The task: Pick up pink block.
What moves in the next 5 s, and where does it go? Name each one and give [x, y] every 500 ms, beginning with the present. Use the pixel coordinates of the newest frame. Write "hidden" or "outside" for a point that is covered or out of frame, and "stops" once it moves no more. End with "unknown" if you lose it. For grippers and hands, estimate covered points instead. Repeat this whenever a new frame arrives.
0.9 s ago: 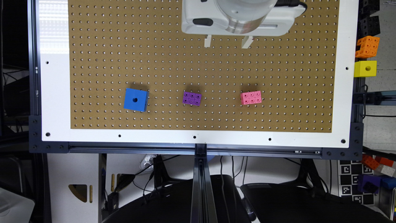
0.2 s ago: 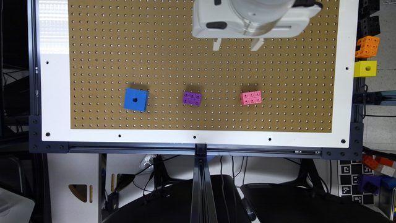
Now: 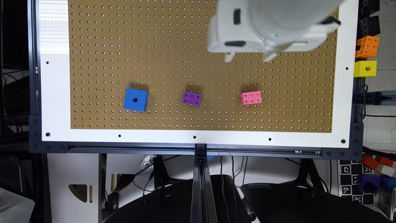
gripper: [247, 57] [255, 71] [256, 75] [260, 85] [258, 85] [259, 90] [255, 96] [251, 96] [253, 101] stops

